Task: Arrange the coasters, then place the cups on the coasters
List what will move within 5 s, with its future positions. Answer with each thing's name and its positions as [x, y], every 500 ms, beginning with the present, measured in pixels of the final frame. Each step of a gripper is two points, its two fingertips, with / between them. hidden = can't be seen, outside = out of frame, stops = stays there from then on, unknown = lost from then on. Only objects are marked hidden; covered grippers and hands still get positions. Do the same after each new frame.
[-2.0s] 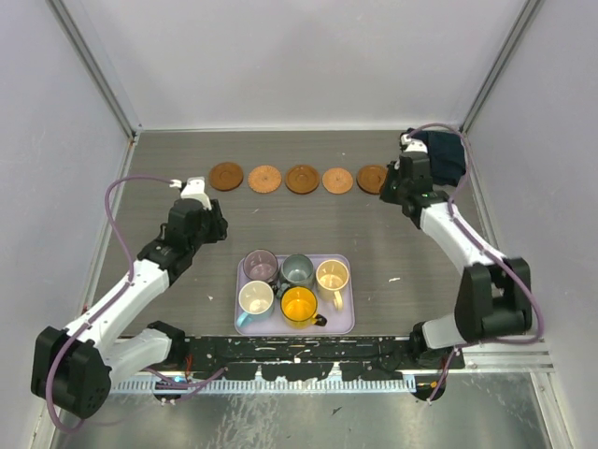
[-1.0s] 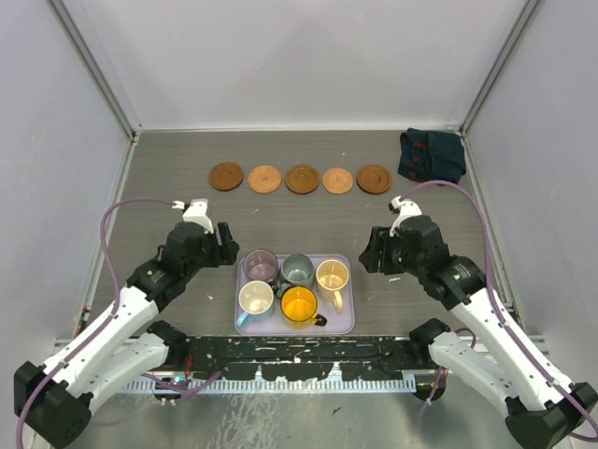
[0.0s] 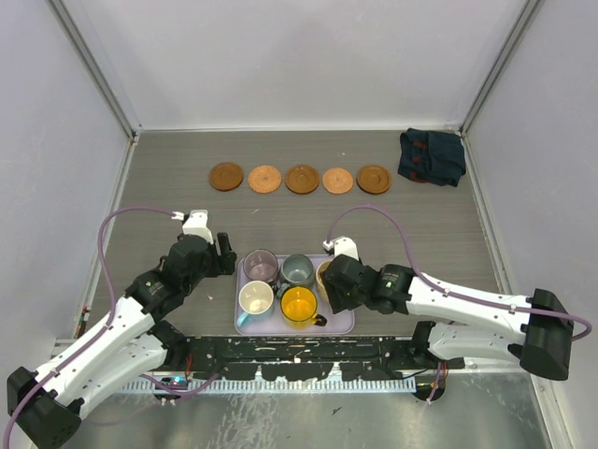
cream mug: [333, 280] [333, 280] [333, 280] [333, 280] [333, 275] [334, 268] [359, 214] [376, 179] [382, 161] [378, 162] [377, 163]
robot's left gripper: [211, 254]/[235, 254] [210, 256]/[234, 256] [209, 255]/[233, 255] [209, 256]/[233, 256] [209, 257]/[233, 257] [207, 255]/[231, 255] [207, 248]/[233, 248] [208, 235]/[235, 234] [204, 222]/[230, 219] stops
robot's right gripper: [331, 301]/[350, 293] [329, 301]/[346, 294] [331, 300]/[345, 296] [332, 301]/[344, 298] [336, 300]/[341, 298] [341, 286]/[346, 285] [356, 240]/[361, 239] [377, 203]/[382, 202] [380, 177]/[385, 177] stops

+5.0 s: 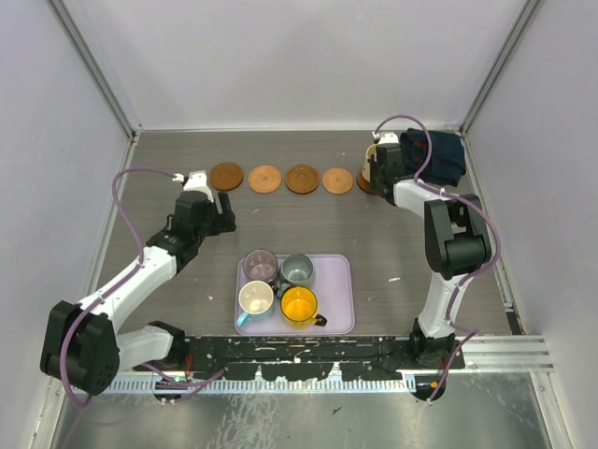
robot's left gripper: [206, 218]/[232, 215] [206, 219]/[232, 215] [206, 219]/[232, 215] [206, 219]/[233, 215] [207, 219]/[233, 215] [207, 219]/[233, 215] [207, 219]/[233, 215] [208, 219]/[234, 215] [208, 219]/[234, 215] [209, 220]/[236, 216] [225, 229]/[251, 230]
robot's right gripper: [376, 180]/[381, 180] [375, 182]/[380, 182] [375, 185]/[380, 184] [376, 185]/[381, 184] [376, 182]/[385, 182] [376, 181]/[381, 181] [373, 180]/[378, 180] [372, 180]/[380, 180] [375, 180]/[385, 180] [383, 186]/[397, 188] [331, 238]/[346, 234]

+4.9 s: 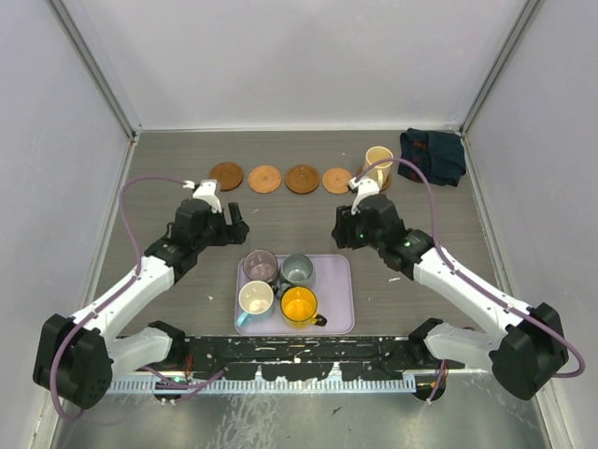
yellow mug with black handle: [300, 308] [300, 308] [300, 308] [326, 310] [327, 310] [327, 310] [327, 310] [327, 310] [327, 310] [329, 310] [332, 312]
robot's left gripper: [222, 228]/[248, 227] [232, 235]/[258, 238] [230, 239]/[256, 242] [229, 241]/[255, 244] [228, 242]/[254, 245] [227, 243]/[253, 245] [227, 242]/[253, 244] [224, 243]/[251, 246] [223, 247]/[249, 250] stops
robot's right gripper: [334, 233]/[349, 229] [316, 260]/[330, 255] [306, 269]/[319, 263] [316, 262]/[318, 261] [316, 257]/[318, 256] [303, 265]/[311, 258] [281, 269]/[300, 254] [285, 296]/[304, 283] [291, 296]/[306, 289] [294, 299]/[307, 293] [298, 300]/[309, 295]

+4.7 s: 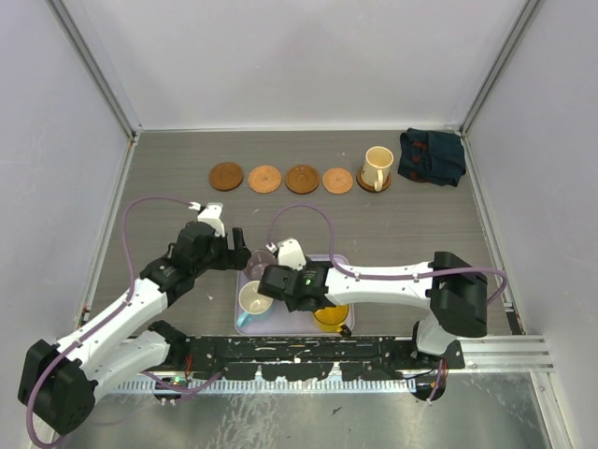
robot's left gripper: [223, 250]/[249, 253] [223, 251]/[250, 254] [223, 253]/[250, 255] [224, 250]/[251, 253] [224, 238]/[252, 240] [219, 217]/[247, 216] stops
robot's right gripper: [295, 299]/[308, 293] [302, 298]/[310, 294] [304, 294]/[311, 292] [310, 272]/[317, 270] [340, 207]/[347, 206] [341, 185]/[347, 184] [337, 180]/[342, 179] [337, 182]/[343, 181] [339, 187]/[345, 186] stops

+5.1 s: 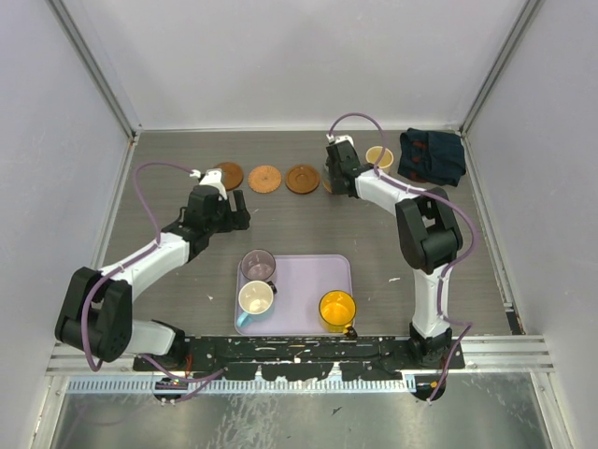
robot's left gripper: [221, 218]/[248, 215] [221, 218]/[248, 215] [221, 218]/[248, 215] [221, 219]/[248, 216] [222, 219]/[249, 217] [222, 221]/[248, 218] [220, 218]/[247, 216] [223, 231]/[251, 231] [232, 254]/[260, 257] [233, 261]/[258, 264] [243, 263]/[260, 265]
robot's right gripper: [338, 188]/[344, 187] [337, 187]/[343, 186] [338, 188]/[344, 187] [336, 191]/[348, 190] [334, 193]/[346, 192] [332, 193]/[344, 191] [334, 193]/[351, 191] [333, 240]/[358, 233] [329, 286]/[347, 276] [340, 297]/[349, 293] [338, 298]/[341, 296]

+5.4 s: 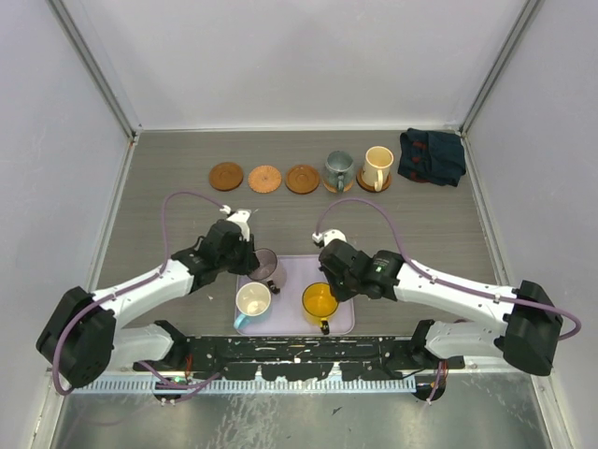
yellow mug with black handle: [320, 305] [318, 291] [327, 281] [334, 278] stops
purple mug with black handle: [266, 268] [278, 261] [282, 266] stops
robot's left gripper: [255, 262]/[258, 263] [268, 254]/[273, 255] [269, 244]/[292, 250] [261, 236]/[287, 245] [259, 251]/[281, 258] [263, 258]/[287, 267] [260, 257]/[285, 265] [258, 258]/[283, 267] stops
robot's right gripper: [333, 293]/[335, 292] [332, 278]/[334, 277] [337, 270]/[350, 265] [333, 272]/[357, 265] [339, 275]/[356, 273] [330, 283]/[356, 279] [318, 303]/[342, 298] [332, 299]/[347, 298] [333, 297]/[346, 295] stops

